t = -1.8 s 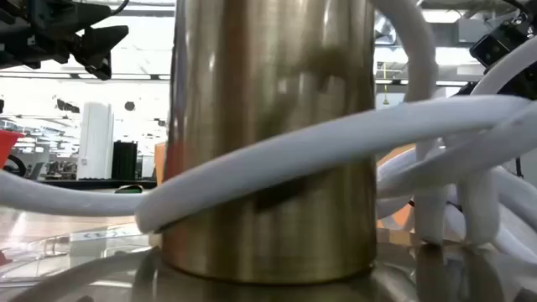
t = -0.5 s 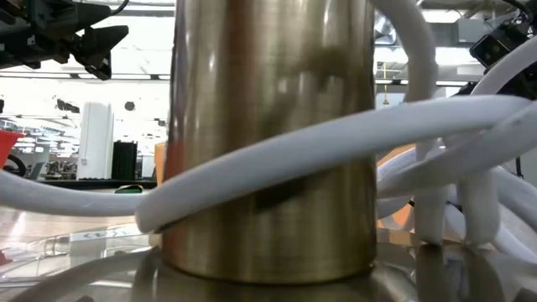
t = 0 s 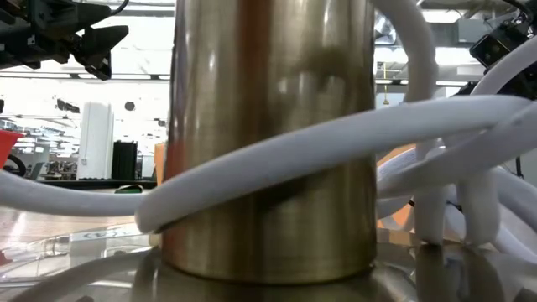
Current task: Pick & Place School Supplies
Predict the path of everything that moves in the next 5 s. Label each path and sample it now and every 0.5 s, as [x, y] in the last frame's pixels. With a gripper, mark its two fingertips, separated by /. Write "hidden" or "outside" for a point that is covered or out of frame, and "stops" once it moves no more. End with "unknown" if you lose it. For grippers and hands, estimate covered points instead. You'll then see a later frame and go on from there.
robot's left gripper: [128, 29]/[111, 13] [128, 29]/[111, 13] [128, 29]/[111, 12] outside outside outside outside [130, 4]/outside [129, 0]/outside outside [185, 53]/[189, 36]
robot's right gripper: [445, 107]/[433, 116] [445, 107]/[433, 116] [445, 107]/[433, 116] [445, 107]/[433, 116] [445, 107]/[433, 116] [435, 121]/[424, 110] [431, 96]/[421, 92] [420, 31]/[417, 51] [424, 34]/[422, 53] [429, 45]/[427, 63] outside

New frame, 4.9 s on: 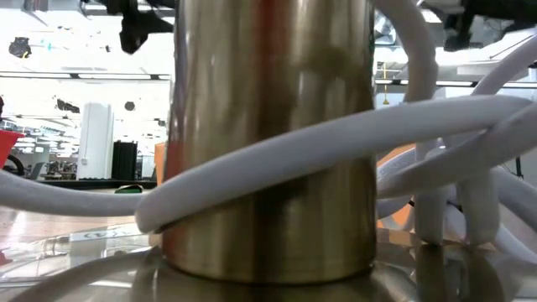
robot's left gripper: [184, 35]/[186, 16] [208, 69]/[212, 58] [209, 70]/[214, 60] [208, 71]/[212, 62] [205, 76]/[210, 69] [195, 86]/[200, 80] [182, 112]/[187, 106] [181, 115]/[186, 109] stops
robot's right gripper: outside/[424, 1] outside [343, 3]/[348, 13] [308, 68]/[314, 79] [292, 115]/[302, 127] [274, 133]/[286, 146] [272, 152]/[285, 164] [275, 155]/[288, 167] [281, 171]/[295, 183] [278, 169]/[290, 179] [272, 191]/[284, 200]

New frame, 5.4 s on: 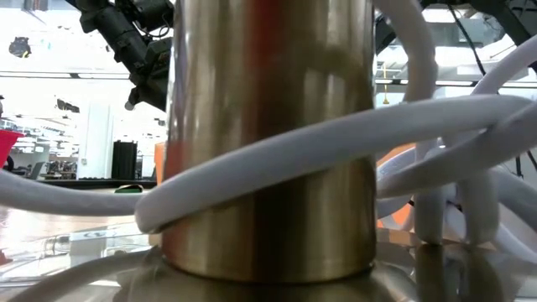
robot's right gripper: [268, 172]/[271, 175] [299, 111]/[301, 114] [366, 124]/[367, 125] [374, 153]/[375, 153] [377, 169]/[377, 169] [375, 168]/[376, 169] [373, 166]/[374, 167] [376, 164]/[378, 168] [377, 163]/[381, 169] [324, 107]/[328, 121] [280, 108]/[288, 124]

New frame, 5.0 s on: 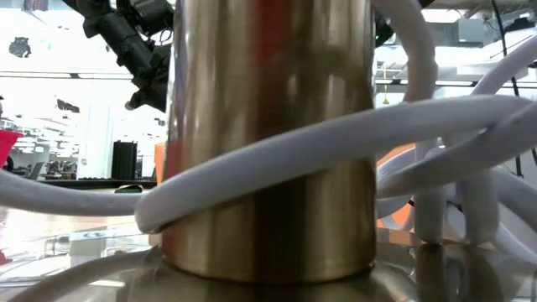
robot's left gripper: [181, 120]/[186, 115] [158, 152]/[163, 146] [163, 153]/[169, 147] [164, 152]/[170, 146] [165, 151]/[171, 145] [166, 151]/[172, 144] [167, 150]/[172, 143] [167, 149]/[173, 143] [168, 149]/[173, 143] [170, 148]/[175, 142] [173, 146]/[178, 140]
robot's right gripper: [280, 108]/[288, 124] [257, 136]/[269, 154] [253, 144]/[267, 160] [243, 156]/[257, 172] [244, 157]/[258, 172] [245, 159]/[259, 174] [225, 167]/[236, 180] [230, 159]/[232, 161] [231, 117]/[232, 119] [326, 100]/[327, 101] [395, 125]/[396, 126]

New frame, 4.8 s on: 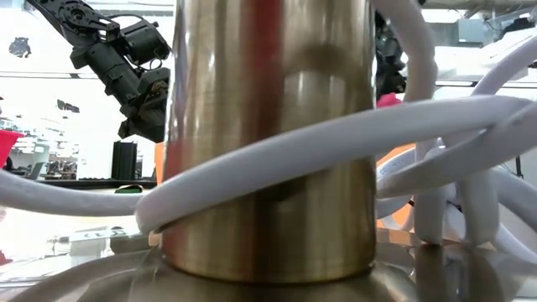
robot's left gripper: [172, 146]/[178, 140] [173, 146]/[178, 140] [173, 146]/[178, 139] [173, 146]/[178, 139] [173, 146]/[178, 139] [173, 146]/[178, 139] [173, 146]/[178, 139] [173, 146]/[178, 139] [173, 146]/[178, 139] [173, 146]/[178, 139] [184, 136]/[188, 128]
robot's right gripper: [374, 107]/[375, 108] [405, 147]/[406, 148] [398, 156]/[399, 157] [394, 165]/[395, 166] [386, 162]/[393, 166] [392, 164]/[402, 169] [401, 168]/[405, 169] [399, 165]/[399, 165] [409, 181]/[409, 181] [396, 174]/[396, 174] [371, 156]/[371, 156]

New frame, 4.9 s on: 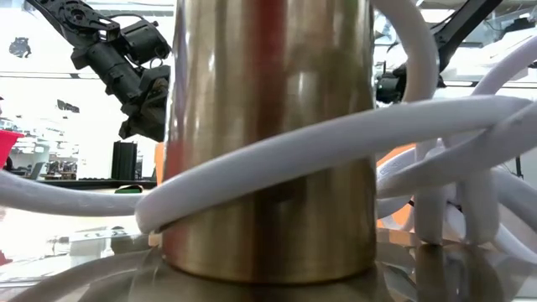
brass lamp with white cord: [272, 159] [272, 159] [285, 159] [298, 159] [383, 159] [383, 159] [383, 159] [397, 159] [406, 159] stops
robot's left gripper: [175, 144]/[180, 137] [208, 116]/[212, 106] [210, 128]/[215, 122] [253, 129]/[259, 123] [276, 150]/[282, 147] [268, 127]/[273, 121] [261, 131]/[267, 124] [274, 144]/[280, 138] [261, 149]/[265, 143] [259, 153]/[261, 151] [269, 160]/[273, 155]
robot's right gripper: [382, 166]/[382, 166] [343, 97]/[343, 97] [325, 78]/[325, 78] [322, 9]/[322, 18] outside outside outside stops

